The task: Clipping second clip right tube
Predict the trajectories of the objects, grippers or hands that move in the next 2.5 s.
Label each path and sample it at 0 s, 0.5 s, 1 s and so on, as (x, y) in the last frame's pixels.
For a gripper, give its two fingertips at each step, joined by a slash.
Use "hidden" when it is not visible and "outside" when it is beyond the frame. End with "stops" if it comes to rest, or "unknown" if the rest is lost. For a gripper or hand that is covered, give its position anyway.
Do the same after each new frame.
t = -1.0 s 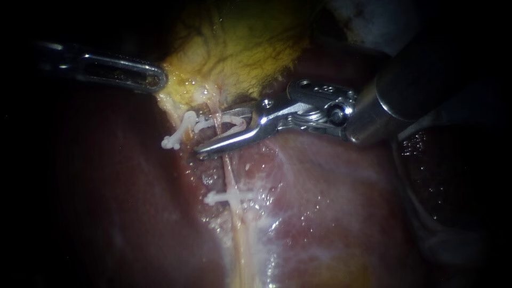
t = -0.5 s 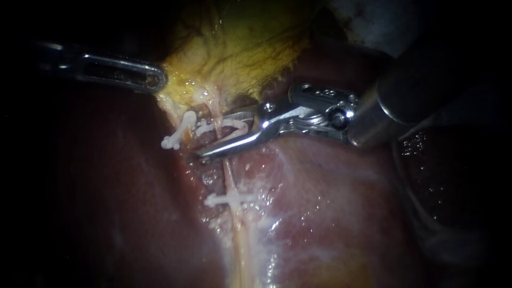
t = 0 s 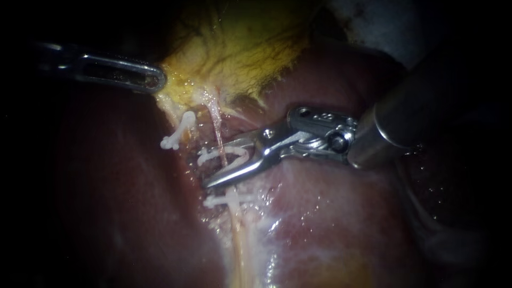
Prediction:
white surgical clip: (225, 162) (224, 181) (224, 195) (222, 191) (220, 186) (219, 182)
right gripper: (198, 154)/(204, 186) (197, 172)/(206, 206) (197, 187)/(208, 222) (195, 190)/(202, 213) (192, 191)/(194, 203) (191, 188)/(194, 199)

